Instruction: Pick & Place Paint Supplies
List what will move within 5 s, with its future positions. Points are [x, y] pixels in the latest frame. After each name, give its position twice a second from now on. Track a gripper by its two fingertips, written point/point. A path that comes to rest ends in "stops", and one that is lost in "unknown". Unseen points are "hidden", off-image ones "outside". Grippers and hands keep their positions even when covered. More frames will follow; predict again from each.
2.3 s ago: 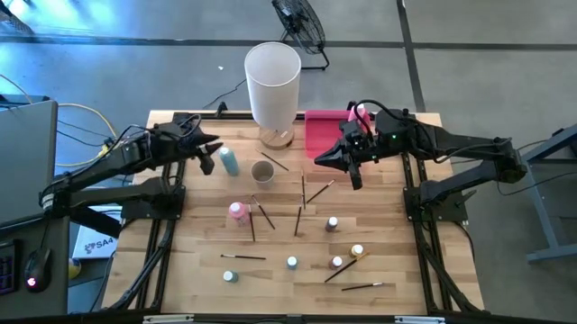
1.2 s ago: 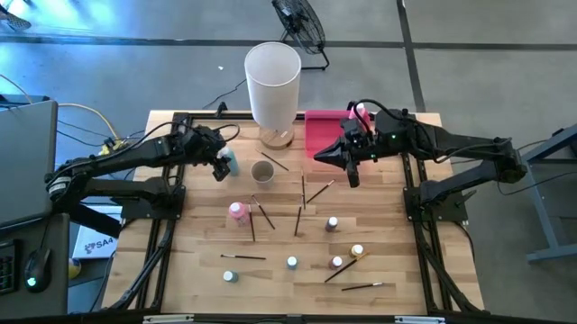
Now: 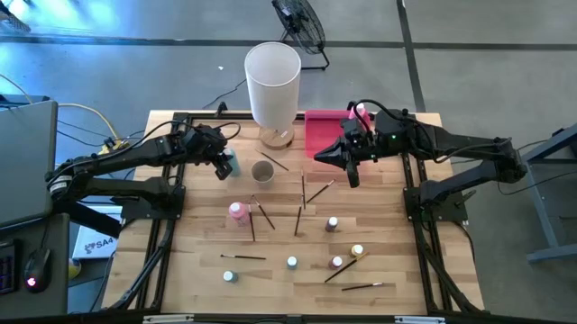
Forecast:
light blue paint bottle: [231, 162] [231, 162] [232, 163] [233, 163] [233, 163] [233, 156] [243, 137] [270, 132] [299, 143] [309, 160] [314, 171]
robot's left gripper: [229, 153]/[233, 159] [229, 153]/[233, 159] [231, 152]/[235, 158] [231, 152]/[235, 157] [231, 152]/[235, 157] [233, 149]/[236, 154] [233, 122]/[237, 128] [277, 116]/[280, 122] [296, 132]/[301, 139] [310, 148]/[315, 153] [314, 156]/[319, 161]
robot's right gripper: [315, 158]/[315, 157] [315, 158]/[315, 158] [315, 158]/[315, 158] [317, 159]/[317, 159] [332, 168]/[332, 168] [345, 170]/[345, 170] [360, 173]/[360, 173] [376, 181]/[376, 181] [383, 178]/[383, 178] stops

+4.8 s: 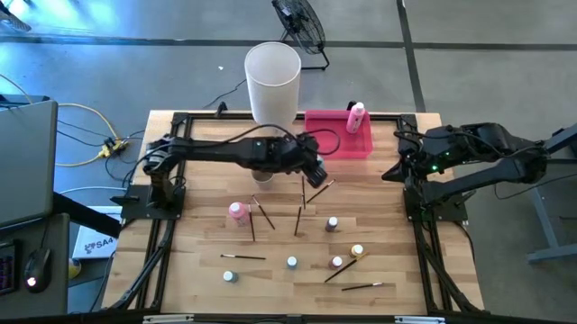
robot's left gripper: [314, 155]/[319, 160] [314, 159]/[319, 163] [311, 158]/[317, 163] [314, 162]/[319, 166] [314, 162]/[320, 166] [315, 160]/[326, 170] [323, 148]/[332, 161] [311, 132]/[321, 148] [308, 130]/[318, 147] [305, 132]/[313, 151] [259, 131]/[267, 149]
robot's right gripper: [382, 178]/[382, 178] [382, 178]/[382, 178] [382, 178]/[382, 178] [382, 178]/[382, 178] [382, 178]/[382, 178] [382, 178]/[382, 178] [382, 178]/[382, 178] [379, 177]/[379, 177] [377, 176]/[377, 175] [375, 174]/[375, 174] [361, 171]/[361, 171]

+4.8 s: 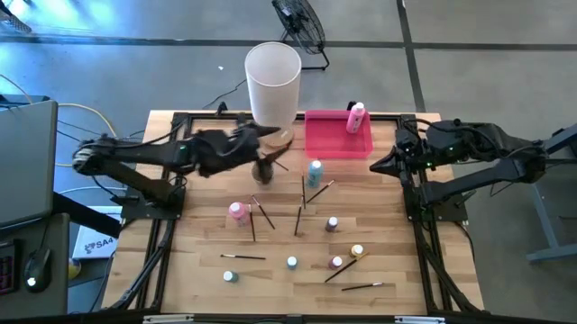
robot's left gripper: [278, 129]/[286, 146] [235, 137]/[240, 155] [208, 144]/[209, 161] [194, 125]/[201, 139] stops
robot's right gripper: [368, 170]/[368, 169] [349, 176]/[349, 176] [330, 174]/[330, 174] [323, 171]/[323, 171] [329, 166]/[329, 166] [324, 167]/[324, 166] [324, 170]/[324, 170] [318, 172]/[321, 162] [311, 174]/[315, 160] stops

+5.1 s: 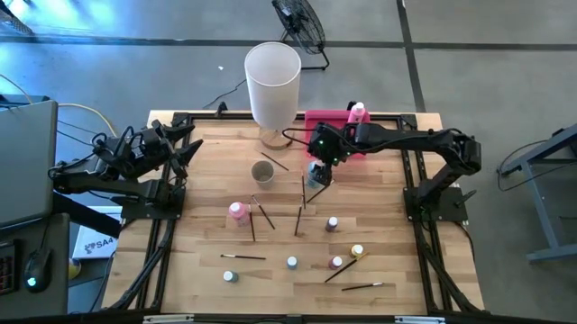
light blue paint bottle: [315, 174] [315, 174] [315, 171] [319, 163] [336, 143] [344, 137] [352, 131] [355, 134] [353, 136] [354, 136] [359, 137]
robot's right gripper: [312, 172]/[317, 159] [314, 170]/[317, 161] [314, 169]/[316, 163] [320, 158]/[323, 151] [345, 131]/[349, 127] [357, 120]/[361, 116] [355, 121]/[359, 117] [355, 119]/[359, 115] [353, 126]/[357, 122] [356, 130]/[361, 125] [360, 128]/[365, 123]

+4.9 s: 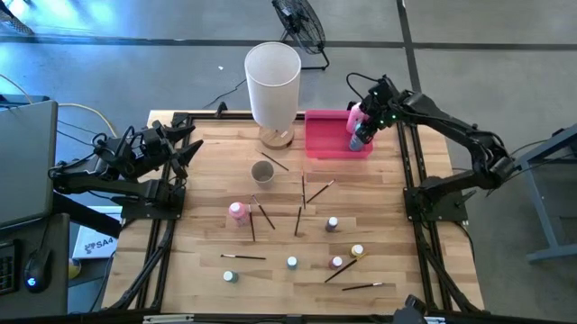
robot's right gripper: [360, 128]/[365, 123] [359, 131]/[367, 122] [368, 139]/[379, 130] [358, 151]/[363, 146] [352, 166]/[354, 162] [345, 167]/[346, 161] [341, 159]/[342, 153] [336, 156]/[337, 150] [324, 152]/[326, 146] [322, 153]/[322, 146] [323, 148]/[319, 138]

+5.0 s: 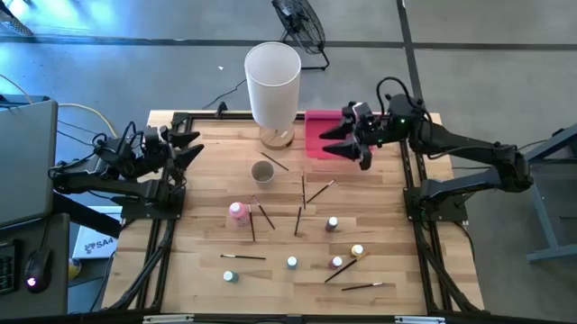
robot's right gripper: [323, 148]/[319, 138] [320, 148]/[319, 136] [312, 159]/[312, 151] [315, 181]/[315, 172] [326, 190]/[327, 183] [326, 185]/[331, 183] [327, 168]/[333, 171] [328, 172]/[333, 176] [331, 175]/[337, 178] [318, 184]/[324, 187] [311, 192]/[311, 192]

